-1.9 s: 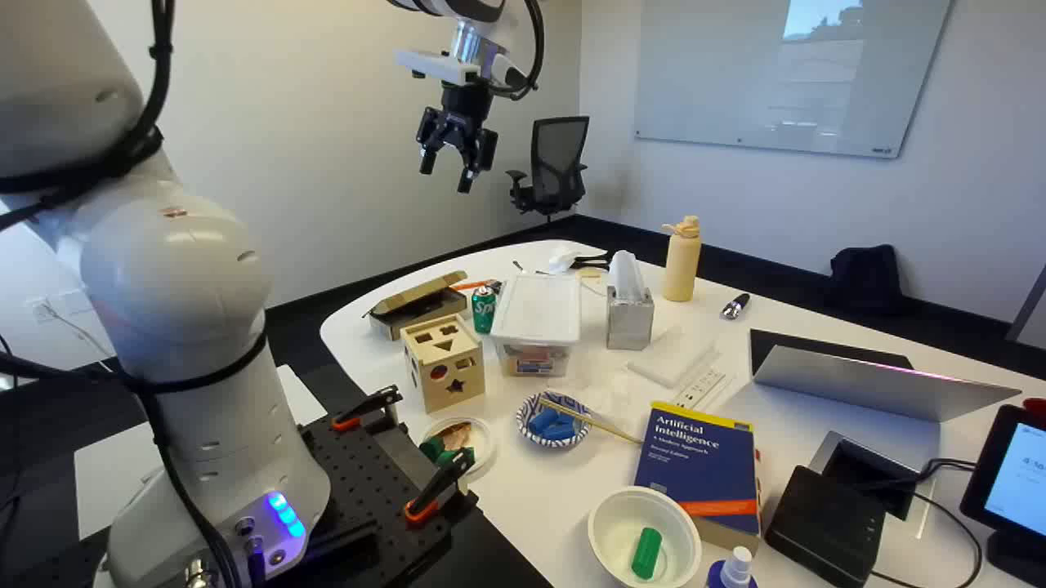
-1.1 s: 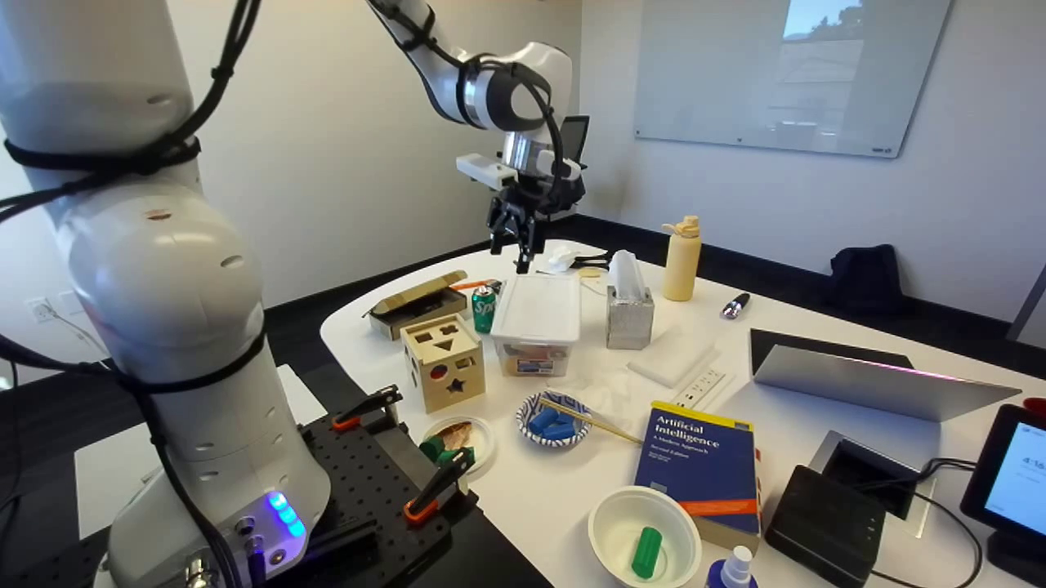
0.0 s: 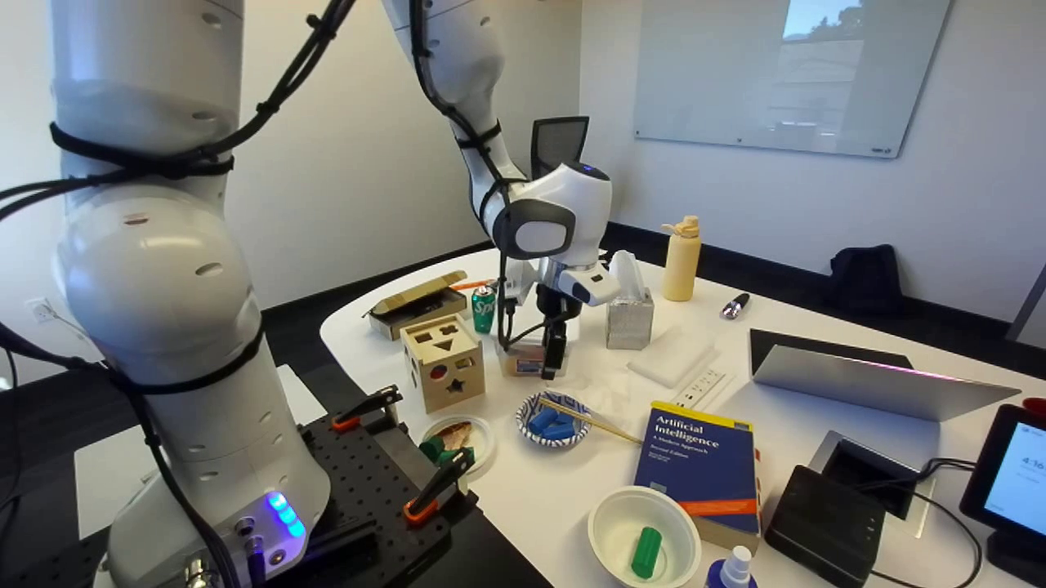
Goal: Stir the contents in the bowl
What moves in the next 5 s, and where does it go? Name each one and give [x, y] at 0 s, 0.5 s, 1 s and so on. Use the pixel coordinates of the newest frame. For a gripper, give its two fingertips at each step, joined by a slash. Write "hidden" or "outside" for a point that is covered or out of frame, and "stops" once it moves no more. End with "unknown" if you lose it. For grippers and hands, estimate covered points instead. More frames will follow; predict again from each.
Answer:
wooden chopstick: [592, 421] [592, 421] [592, 421] [592, 421] [592, 421] [593, 418] [589, 398] [554, 351] [531, 369] [531, 383] [531, 397]
wooden chopstick: [593, 423] [593, 423] [593, 423] [593, 423] [593, 423] [595, 420] [591, 400] [556, 352] [533, 371] [534, 384] [534, 397]
gripper: [549, 377]/[548, 346] [536, 408]/[539, 374] [543, 427]/[546, 391] [550, 431]/[553, 396] [554, 425]/[555, 408] [554, 418]/[554, 415] [550, 401]/[550, 398] [511, 337]/[511, 335] [491, 346]/[492, 343] [485, 375]/[485, 373] [487, 379]/[488, 376]

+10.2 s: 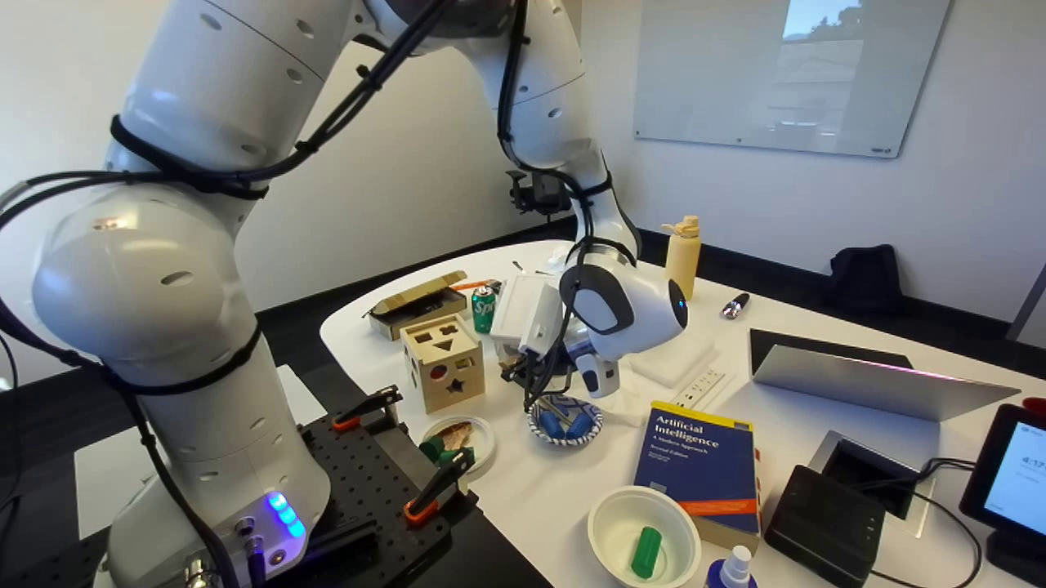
wooden chopstick: [546, 402] [538, 395] [536, 398] [538, 400] [537, 396] [533, 393] [533, 400] [544, 404] [540, 365] [551, 354] [570, 381]
wooden chopstick: [549, 402] [541, 395] [539, 398] [541, 400] [540, 396] [536, 393] [536, 399] [547, 403] [542, 366] [552, 355] [571, 383]
gripper: [506, 379]/[506, 376] [499, 372]/[500, 369] [492, 372]/[493, 370] [500, 378]/[501, 375] [498, 373]/[498, 371] [489, 367]/[489, 364] [492, 375]/[493, 372] [503, 381]/[504, 378] [501, 353]/[502, 351] [514, 336]/[514, 334] [527, 380]/[527, 378]

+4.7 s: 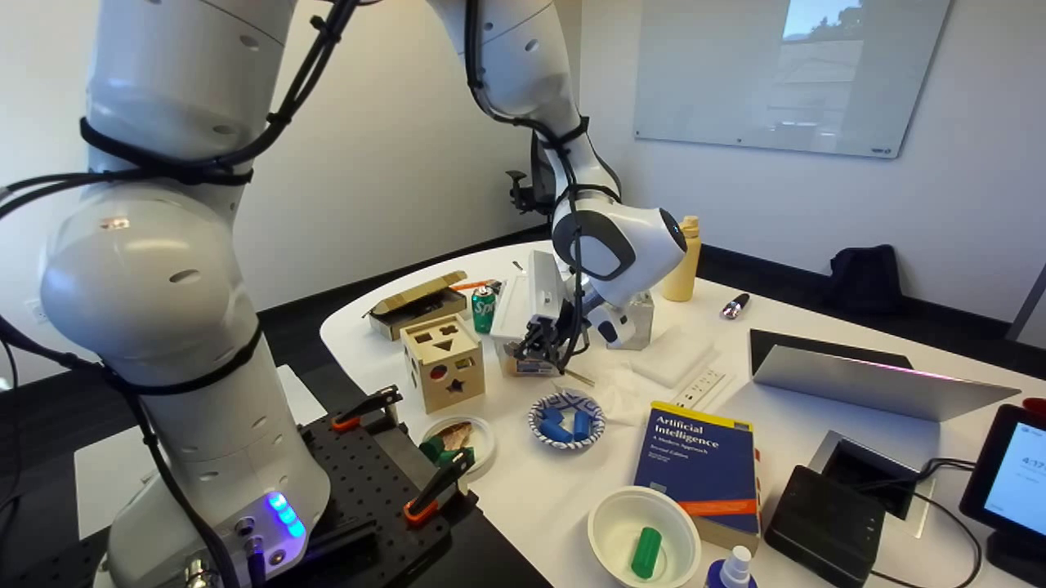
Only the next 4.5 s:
wooden chopstick: [556, 364] [582, 396] [598, 405] [608, 412] stops
wooden chopstick: [557, 366] [583, 398] [599, 407] [610, 414] [610, 421] [615, 435] [621, 447] stops
gripper: [519, 357]/[519, 354] [541, 392]/[540, 389] [561, 405]/[560, 402] [572, 416]/[571, 413] [569, 420]/[568, 417] [564, 439]/[558, 417] [570, 443]/[558, 403] [577, 410]/[565, 373] [580, 366]/[570, 333] [574, 344]/[561, 315]

